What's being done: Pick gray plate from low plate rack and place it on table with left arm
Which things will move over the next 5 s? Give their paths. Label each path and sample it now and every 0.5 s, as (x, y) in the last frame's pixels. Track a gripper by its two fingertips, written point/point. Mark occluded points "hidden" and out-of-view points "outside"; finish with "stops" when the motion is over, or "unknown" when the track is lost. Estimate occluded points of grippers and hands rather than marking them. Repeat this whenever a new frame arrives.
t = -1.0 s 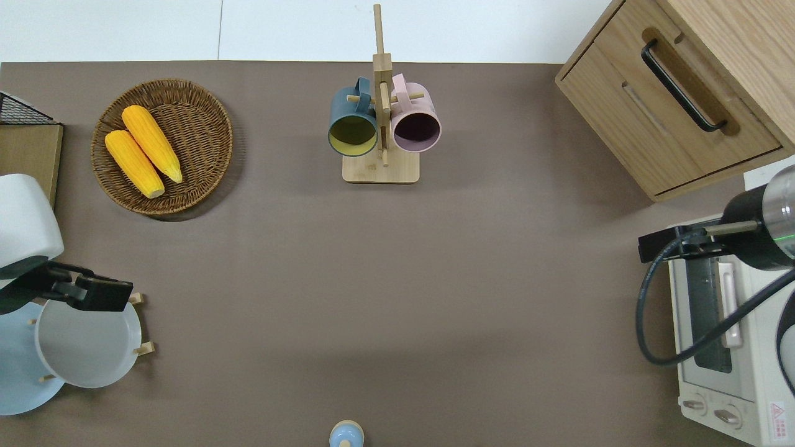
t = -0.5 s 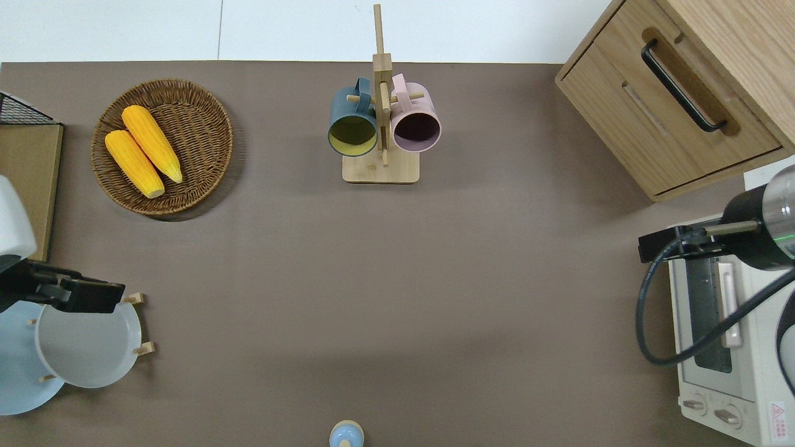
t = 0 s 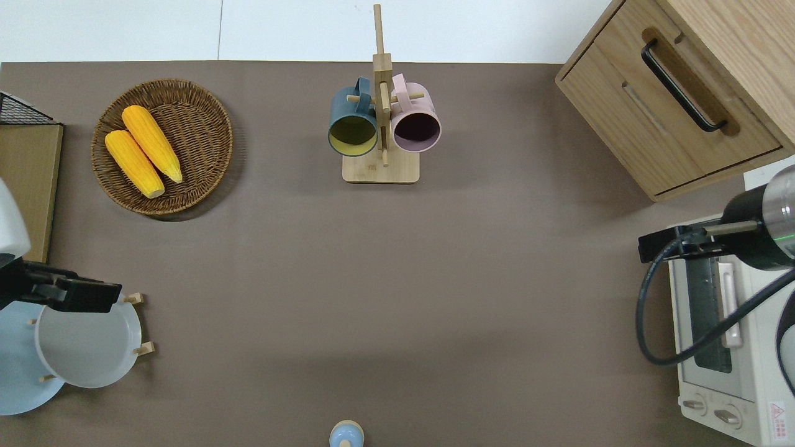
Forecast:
gray plate: (88, 334) (88, 334) (88, 334) (88, 334) (88, 334) (88, 334) (88, 334) (88, 334) (79, 338) (53, 343) (64, 356)
left gripper: (116, 298)/(119, 296) (86, 297)/(92, 294) (63, 294)/(70, 291) (48, 292)/(57, 289) (63, 301)/(72, 297) (68, 313)/(80, 310) (73, 326)/(88, 323) (77, 327)/(84, 327) (67, 329)/(71, 329) (38, 332)/(42, 331) (44, 340)/(48, 338)

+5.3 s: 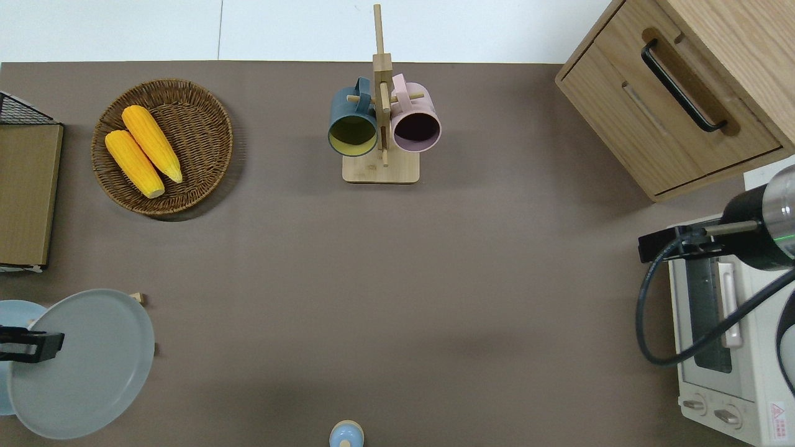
gray plate: (81, 364) (155, 371) (189, 365) (210, 363) (216, 363) (216, 363) (228, 359) (236, 356) stops
left gripper: (58, 346)/(62, 344) (138, 348)/(142, 346) (174, 344)/(178, 343) (195, 342)/(199, 340) (201, 341)/(204, 340) (201, 341)/(205, 340) (196, 337)/(204, 337) (163, 320)/(176, 319) (97, 295)/(111, 294) (86, 304)/(97, 301) (92, 312)/(101, 308)

